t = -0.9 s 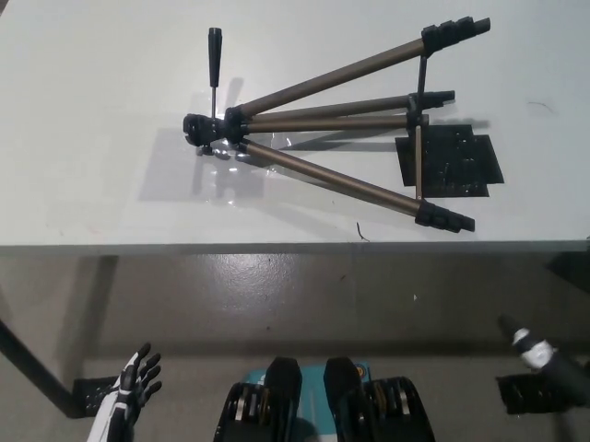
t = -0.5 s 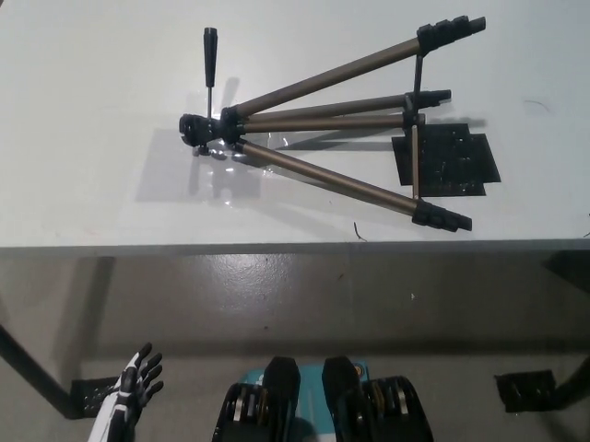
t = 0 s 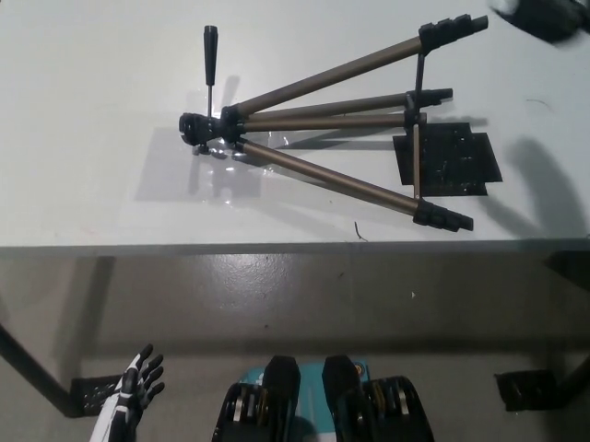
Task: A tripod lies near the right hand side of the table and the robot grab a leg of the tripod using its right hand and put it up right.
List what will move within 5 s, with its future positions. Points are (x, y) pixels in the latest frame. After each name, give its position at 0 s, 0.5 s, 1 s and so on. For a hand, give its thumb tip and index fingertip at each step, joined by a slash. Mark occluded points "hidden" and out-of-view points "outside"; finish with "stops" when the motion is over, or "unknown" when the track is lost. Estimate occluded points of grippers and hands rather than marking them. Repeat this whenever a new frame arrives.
bronze and black tripod: (343, 122) (343, 122) (343, 122) (343, 122) (350, 122) (353, 125) (358, 97) (392, 48) (411, 29) (417, 35) (419, 39)
left robot hand: (132, 370)/(150, 346) (131, 365)/(150, 341) (130, 363)/(150, 338) (129, 359)/(150, 334) (129, 359)/(151, 333) (131, 361)/(151, 336) (134, 366)/(153, 342) (141, 381)/(163, 355) (142, 391)/(164, 363) stops
right robot hand: (491, 7)/(521, 0) (358, 3)/(367, 0) (380, 47)/(362, 1) (384, 85)/(350, 16) (383, 85)/(362, 55) (386, 85)/(366, 67) (405, 68)/(381, 40) (443, 44)/(438, 7) (447, 56)/(467, 15) (447, 69)/(465, 36) (434, 74)/(470, 38)

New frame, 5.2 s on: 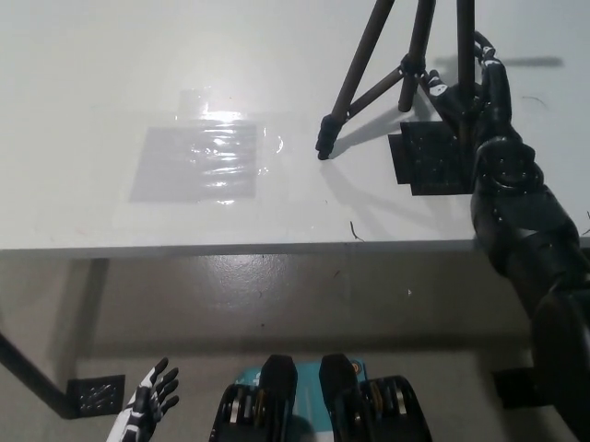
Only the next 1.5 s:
right robot hand: (426, 75)/(475, 33) (422, 74)/(478, 15) (457, 87)/(523, 23) (453, 261)/(511, 192)

